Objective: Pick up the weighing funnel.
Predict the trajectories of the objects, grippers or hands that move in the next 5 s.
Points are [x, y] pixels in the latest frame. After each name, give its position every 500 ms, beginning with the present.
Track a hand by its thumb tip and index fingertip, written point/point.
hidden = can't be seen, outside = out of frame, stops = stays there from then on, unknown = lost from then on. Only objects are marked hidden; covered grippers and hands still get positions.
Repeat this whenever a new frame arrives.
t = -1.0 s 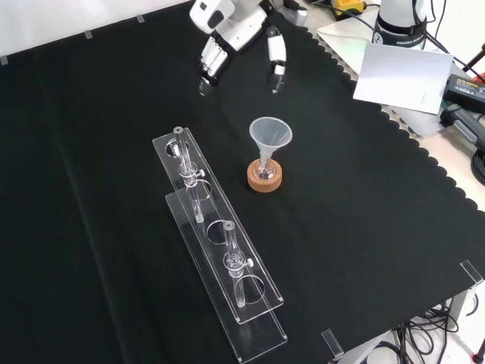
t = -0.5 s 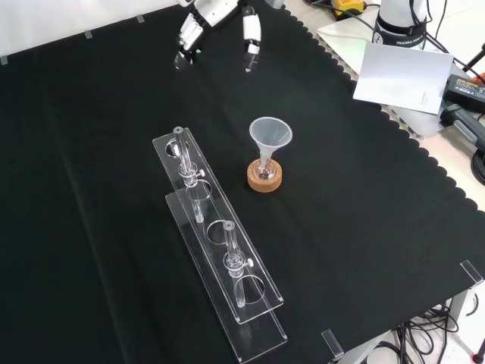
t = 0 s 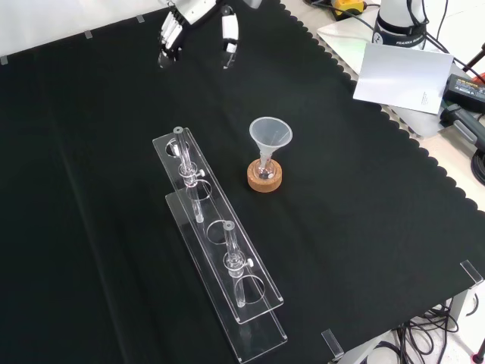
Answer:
white five-fingered robot hand: [226, 68]/[162, 67] [217, 89]/[158, 92] [210, 107]/[155, 115] [200, 122]/[149, 130] [198, 133]/[145, 142] [198, 137]/[147, 147] [199, 141]/[149, 150] [199, 144]/[151, 153] [197, 146]/[153, 154] [195, 147]/[155, 154] [194, 148]/[158, 153]

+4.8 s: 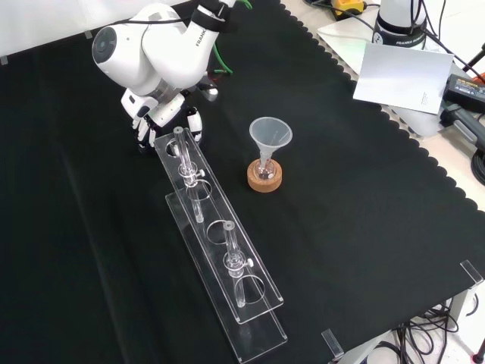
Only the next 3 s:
small glass weighing funnel: [175, 149] [176, 149] [177, 148] [178, 148] [177, 139] [175, 128] [173, 115]
white five-fingered robot hand: [194, 148]/[157, 153] [194, 148]/[159, 152] [193, 148]/[161, 152] [193, 148]/[164, 151] [191, 139]/[164, 142] [188, 129]/[163, 131] [186, 116]/[160, 117]

